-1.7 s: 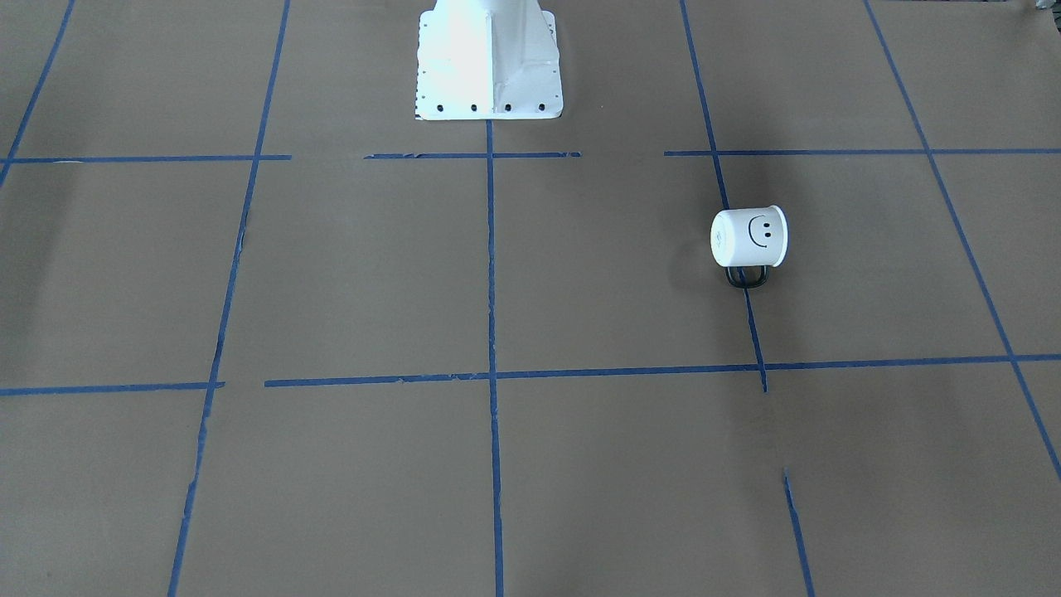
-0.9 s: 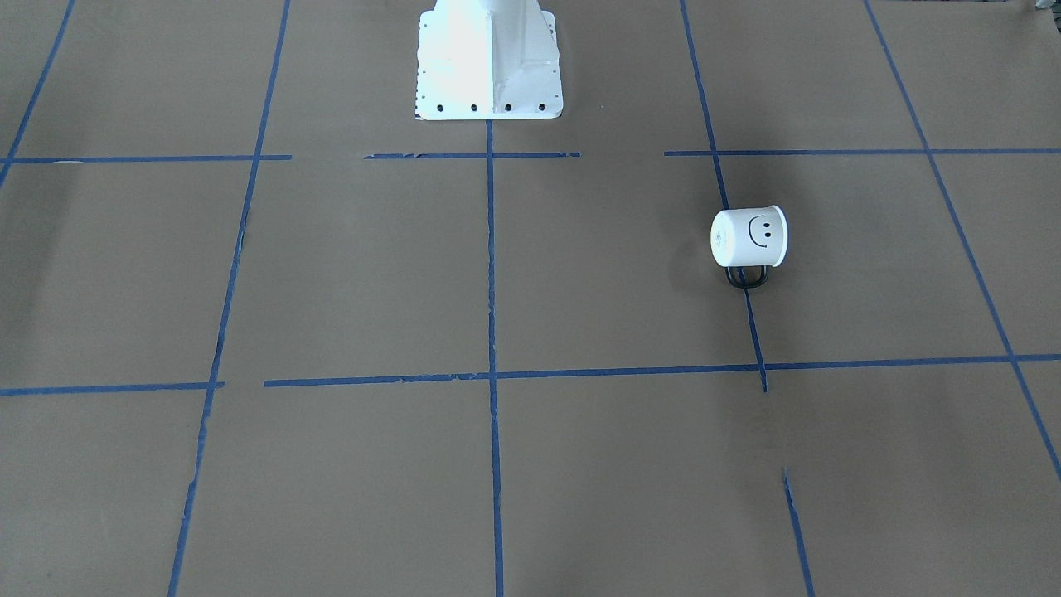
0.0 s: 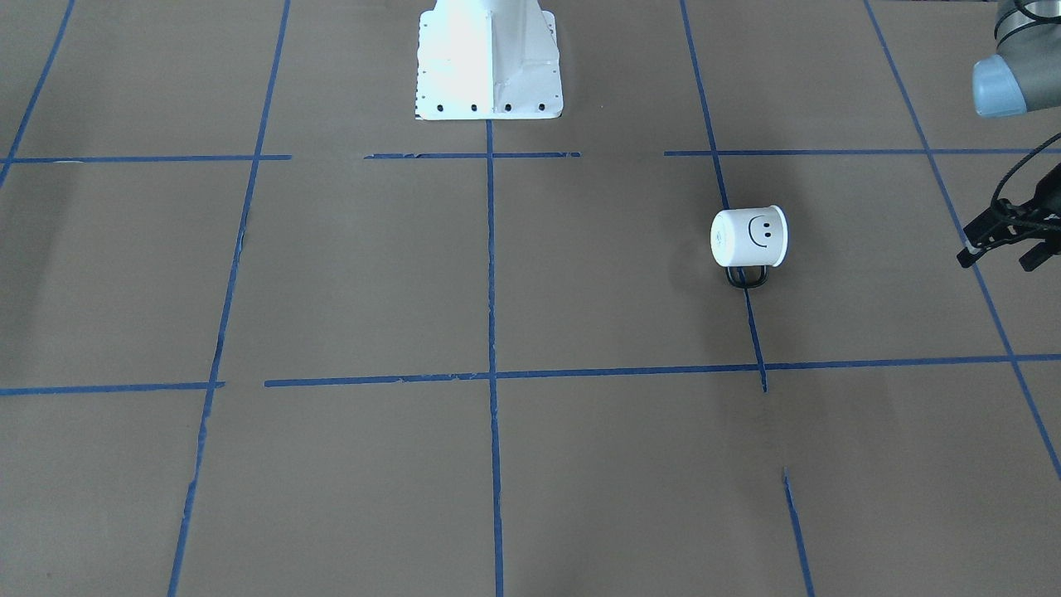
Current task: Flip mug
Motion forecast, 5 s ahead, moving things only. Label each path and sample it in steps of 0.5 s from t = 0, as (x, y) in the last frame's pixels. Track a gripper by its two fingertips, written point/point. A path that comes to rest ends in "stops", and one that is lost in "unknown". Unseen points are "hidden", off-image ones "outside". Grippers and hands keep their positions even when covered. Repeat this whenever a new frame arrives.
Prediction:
white smiley mug with black handle: (749, 239) (749, 239) (749, 239) (749, 239) (749, 239) (746, 236) (737, 231) (695, 214) (642, 212) (587, 214) (546, 218)
robot's left gripper: (1024, 266)/(966, 261) (942, 266)/(897, 265) (871, 236)/(840, 218) (832, 221)/(808, 191) (798, 246)/(775, 218) (764, 239)/(744, 213) (727, 194)/(723, 189) (685, 179)/(683, 176) (648, 176)/(645, 175) (573, 186)/(568, 187) (477, 195)/(472, 197)

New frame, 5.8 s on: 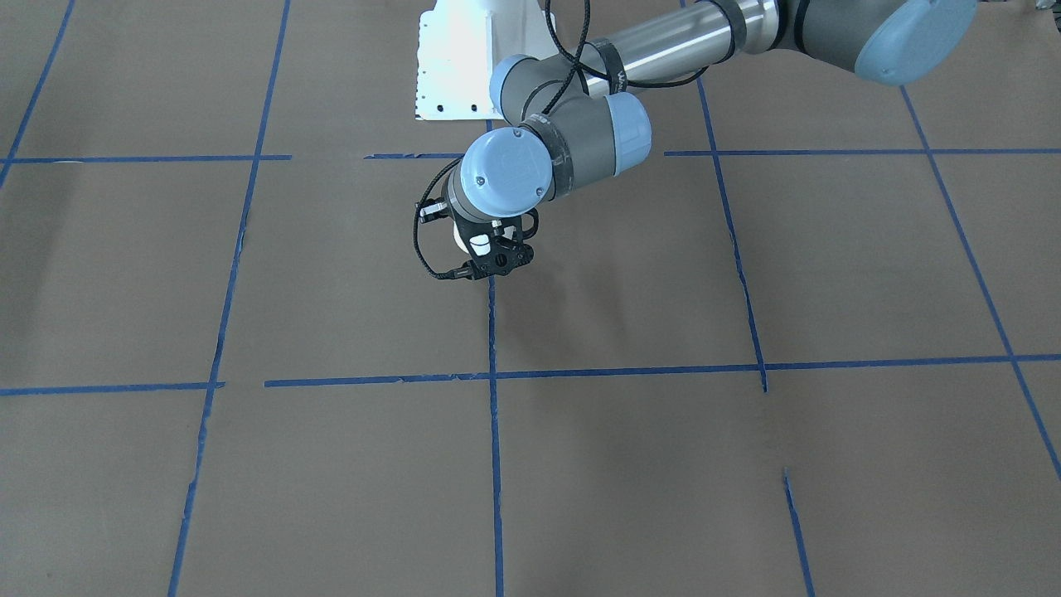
robot's left gripper: (462, 204)/(457, 206) (480, 216)/(475, 217) (494, 210)/(464, 214) (510, 184)/(451, 187) (621, 203)/(559, 197) (826, 267)/(763, 251) (988, 258)/(924, 240) outside/(1038, 213) outside stops

